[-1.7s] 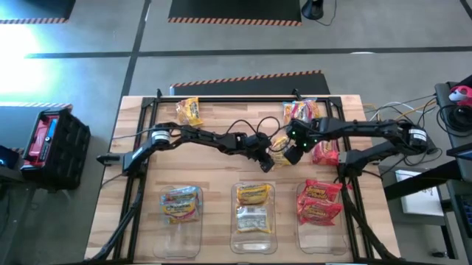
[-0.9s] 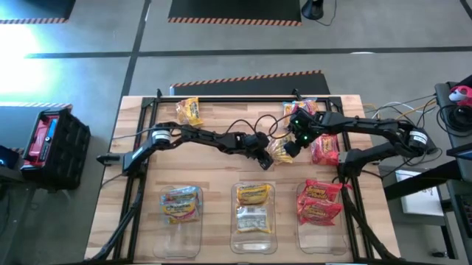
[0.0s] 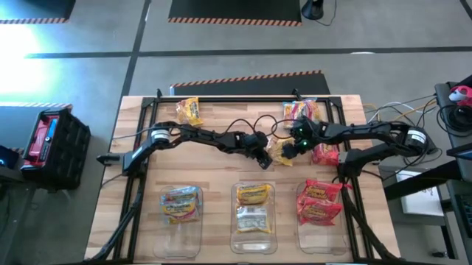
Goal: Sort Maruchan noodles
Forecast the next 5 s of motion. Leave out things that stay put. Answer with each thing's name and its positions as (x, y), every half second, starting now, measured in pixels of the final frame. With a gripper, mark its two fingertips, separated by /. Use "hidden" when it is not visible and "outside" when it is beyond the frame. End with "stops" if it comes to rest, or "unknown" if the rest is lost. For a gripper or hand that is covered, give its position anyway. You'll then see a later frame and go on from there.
yellow Maruchan noodle packet: (280, 151) (282, 153) (283, 154) (284, 154) (283, 154) (282, 152) (280, 153) (278, 153) (278, 153) (274, 154) (264, 166)
robot's left gripper: (263, 152)/(267, 156) (265, 153)/(268, 157) (273, 150)/(275, 155) (273, 149)/(275, 153) (270, 151)/(272, 155) (267, 153)/(269, 156) (266, 153)/(268, 157) (265, 152)/(267, 156) (266, 149)/(268, 153) (248, 149)/(251, 152) (231, 150)/(235, 152)
robot's right gripper: (281, 155)/(287, 153) (283, 157)/(288, 155) (284, 158)/(289, 155) (284, 158)/(289, 155) (288, 160)/(293, 157) (288, 155)/(294, 153) (280, 153)/(286, 150) (277, 150)/(281, 148) (278, 150)/(280, 149) (276, 154)/(278, 152) (268, 167)/(269, 163)

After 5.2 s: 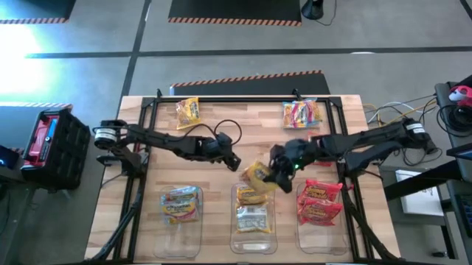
yellow Maruchan noodle packet: (259, 177) (255, 200) (255, 203) (257, 201) stops
yellow Maruchan noodle packet: (189, 113) (189, 113) (189, 113) (189, 113) (189, 113) (189, 113) (189, 113) (189, 113) (189, 113) (193, 114) (199, 116)
robot's left gripper: (232, 153)/(235, 155) (230, 160)/(233, 163) (226, 164)/(230, 167) (226, 158)/(229, 161) (207, 133)/(211, 135) (186, 114)/(191, 113) (187, 119)/(191, 118) (186, 119)/(190, 118) (185, 119)/(190, 118) (193, 121)/(198, 120) (203, 115)/(207, 115)
robot's right gripper: (264, 178)/(264, 174) (260, 201)/(259, 195) (262, 208)/(260, 201) (261, 192)/(260, 182) (249, 158)/(250, 148) (245, 126)/(249, 118) (246, 126)/(249, 117) (247, 129)/(249, 120) (247, 131)/(250, 122) stops

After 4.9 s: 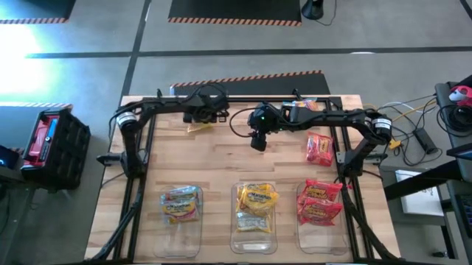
yellow Maruchan noodle packet: (198, 116) (199, 116) (208, 122) (227, 128) (232, 130) (232, 131) (235, 133) (239, 134) (241, 139) (242, 149) (242, 152)
robot's left gripper: (204, 118)/(209, 118) (194, 113)/(199, 113) (201, 123)/(206, 123) (224, 130)/(228, 130) (226, 120)/(231, 119) (221, 118)/(226, 119) (219, 129)/(223, 129) (220, 139)/(225, 140) (225, 143)/(229, 145) (223, 134)/(228, 135) (221, 131)/(225, 132)
robot's right gripper: (250, 133)/(252, 125) (253, 135)/(255, 127) (256, 139)/(258, 130) (257, 140)/(259, 132) (240, 135)/(245, 130) (234, 137)/(239, 134) (237, 139)/(242, 135) (242, 136)/(247, 132) (253, 136)/(258, 131) (247, 150)/(251, 146) (245, 163)/(249, 159)

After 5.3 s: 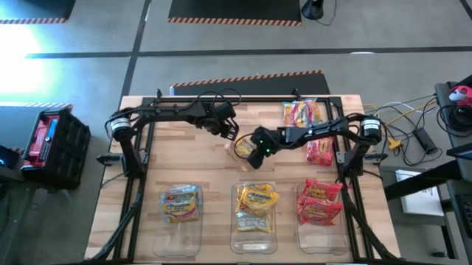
yellow Maruchan noodle packet: (242, 152) (244, 144) (246, 144) (251, 143) (256, 142) (260, 142) (259, 141) (256, 141) (256, 144) (253, 138) (255, 138)
robot's left gripper: (222, 131)/(226, 133) (224, 136)/(228, 137) (233, 137)/(236, 139) (234, 137)/(238, 139) (230, 147)/(234, 149) (235, 143)/(238, 143) (234, 144)/(237, 144) (234, 143)/(238, 144) (234, 143)/(239, 144) (235, 143)/(239, 143) (233, 134)/(238, 135)
robot's right gripper: (250, 156)/(255, 151) (250, 147)/(255, 142) (252, 153)/(258, 149) (257, 154)/(263, 150) (263, 152)/(269, 149) (272, 157)/(277, 153) (268, 157)/(272, 154) (261, 158)/(265, 155) (262, 146)/(266, 143) (262, 150)/(266, 146) (263, 151)/(266, 146)

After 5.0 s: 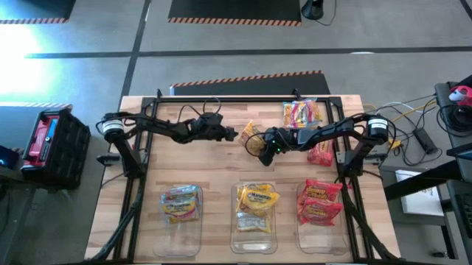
yellow Maruchan noodle packet: (255, 138) (254, 139) (254, 140) (253, 141) (253, 142) (254, 144) (255, 148) (255, 158) (254, 183) (259, 207) (262, 217)
robot's left gripper: (233, 134)/(238, 135) (238, 134)/(242, 135) (241, 139)/(244, 139) (245, 142)/(248, 142) (245, 143)/(248, 143) (248, 142)/(250, 143) (248, 147)/(249, 149) (247, 156)/(247, 159) (244, 181)/(244, 184) (251, 209)/(253, 212) (255, 214)/(258, 217)
robot's right gripper: (263, 151)/(266, 146) (261, 151)/(263, 145) (259, 149)/(261, 144) (256, 148)/(258, 142) (259, 150)/(261, 144) (266, 145)/(270, 141) (263, 142)/(265, 139) (259, 133)/(259, 131) (260, 144)/(260, 141) (265, 154)/(266, 151) (275, 158)/(277, 154)

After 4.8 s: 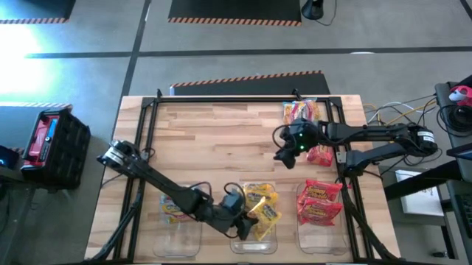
yellow Maruchan noodle packet: (263, 218) (260, 216) (255, 220) (255, 226) stops
pink and blue noodle packet: (296, 115) (296, 115) (296, 115) (296, 115) (296, 115) (296, 115) (296, 115) (290, 121) (280, 132) (275, 140) (275, 139)
robot's left gripper: (255, 216)/(258, 220) (252, 214)/(256, 218) (247, 215)/(251, 218) (247, 207)/(252, 211) (249, 184)/(254, 189) (254, 157)/(258, 162) (253, 146)/(255, 150) (249, 141)/(251, 146) (253, 140)/(254, 144) (254, 146)/(255, 149) (253, 149)/(254, 153)
robot's right gripper: (274, 158)/(276, 154) (275, 158)/(277, 154) (275, 158)/(277, 154) (275, 157)/(277, 153) (285, 142)/(289, 138) (295, 125)/(300, 122) (290, 117)/(296, 116) (288, 124)/(293, 122) (276, 142)/(280, 140) stops

